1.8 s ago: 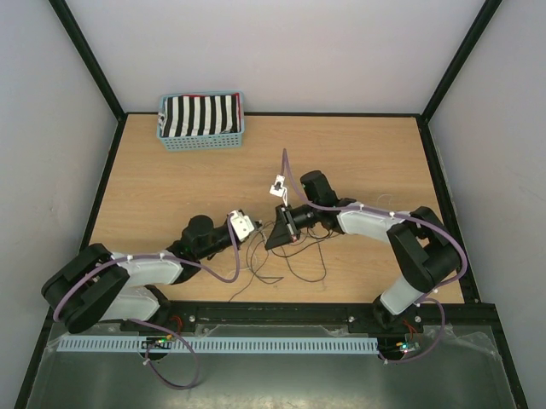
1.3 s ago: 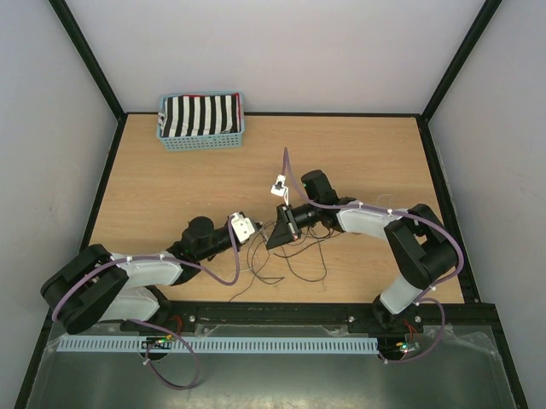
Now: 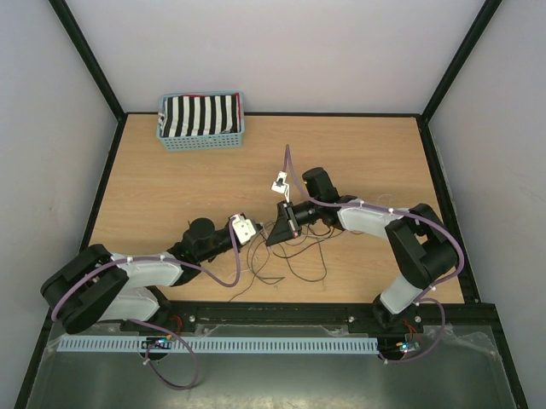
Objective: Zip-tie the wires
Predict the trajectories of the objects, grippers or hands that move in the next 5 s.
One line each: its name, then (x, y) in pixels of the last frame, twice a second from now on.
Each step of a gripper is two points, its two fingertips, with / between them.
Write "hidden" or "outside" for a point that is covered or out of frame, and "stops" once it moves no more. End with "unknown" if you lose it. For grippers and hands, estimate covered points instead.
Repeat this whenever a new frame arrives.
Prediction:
robot's left gripper: (263, 226)/(263, 226) (265, 228)/(265, 228) (266, 228)/(266, 228) (266, 228)/(266, 228) (266, 229)/(266, 229) (266, 230)/(267, 230) (266, 231)/(266, 231) (266, 230)/(266, 230) (266, 229)/(266, 230) (242, 206)/(247, 211) (235, 204)/(243, 207)
robot's right gripper: (267, 243)/(267, 243) (267, 243)/(267, 243) (266, 241)/(266, 241) (265, 238)/(265, 238) (265, 235)/(265, 235) (264, 231)/(264, 231) stops

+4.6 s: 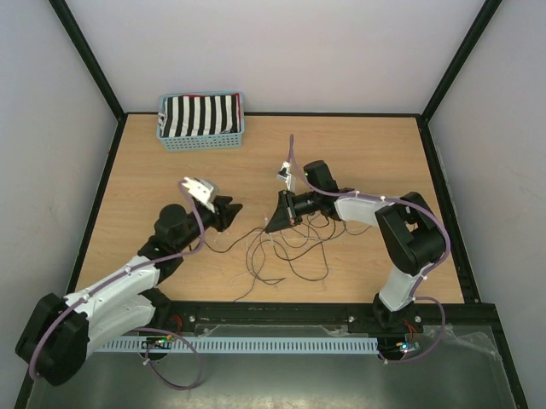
robot's left gripper: (233, 198)/(242, 204) (239, 207)/(247, 208) (244, 213)/(252, 215) (245, 218)/(255, 227) (257, 212)/(263, 220) (261, 218)/(266, 225) (267, 226)/(270, 232) (269, 224)/(272, 230) (274, 222)/(276, 226) stops

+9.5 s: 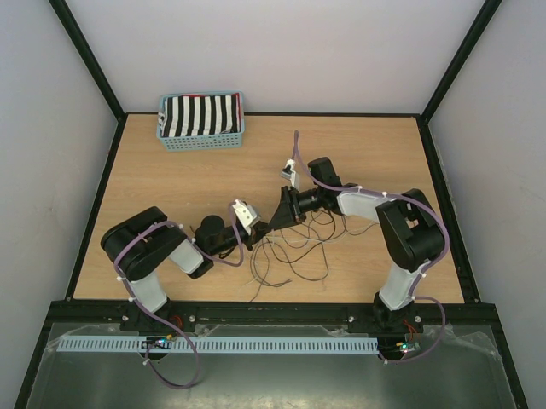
robot's right gripper: (268, 227)/(272, 228) (271, 223)/(276, 223) (268, 209)/(273, 209) (265, 214)/(270, 214) (264, 216)/(267, 216) (264, 217)/(266, 217) (265, 220)/(266, 220) (265, 219)/(265, 219) (263, 217)/(264, 217) stops

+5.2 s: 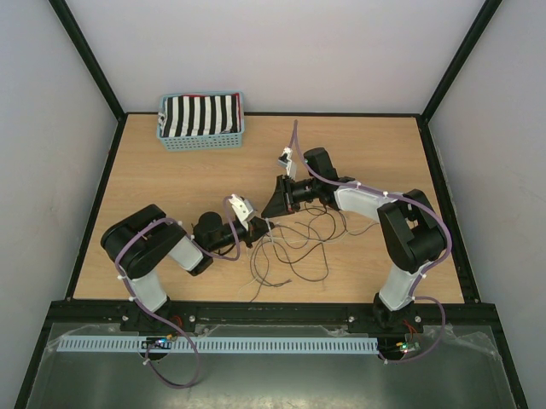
robot's right gripper: (262, 216)/(263, 216) (262, 216)/(262, 216) (258, 204)/(258, 204) (253, 188)/(253, 188) (265, 196)/(271, 196) (269, 211)/(274, 211) (266, 213)/(269, 213) stops

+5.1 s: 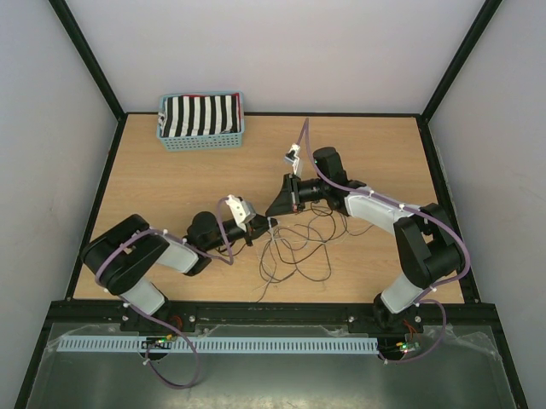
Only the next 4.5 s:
white zip tie: (270, 224) (267, 223) (266, 222) (265, 221) (265, 220) (265, 221) (266, 221) (265, 219) (260, 211) (263, 210)
robot's left gripper: (277, 220)/(277, 220) (273, 219)/(273, 219) (271, 216)/(271, 216) (273, 221)/(274, 221) (268, 217)/(268, 217) (270, 220)/(270, 221) (271, 220)/(271, 220) (271, 219)/(271, 219) (270, 214)/(270, 215) (246, 210)/(260, 226)
robot's right gripper: (266, 214)/(266, 214) (262, 209)/(262, 209) (261, 201)/(261, 201) (263, 191)/(263, 191) (271, 194)/(276, 193) (261, 209)/(265, 208) (259, 213)/(261, 213) (257, 209)/(257, 209) (250, 194)/(250, 194) (255, 195)/(255, 195)

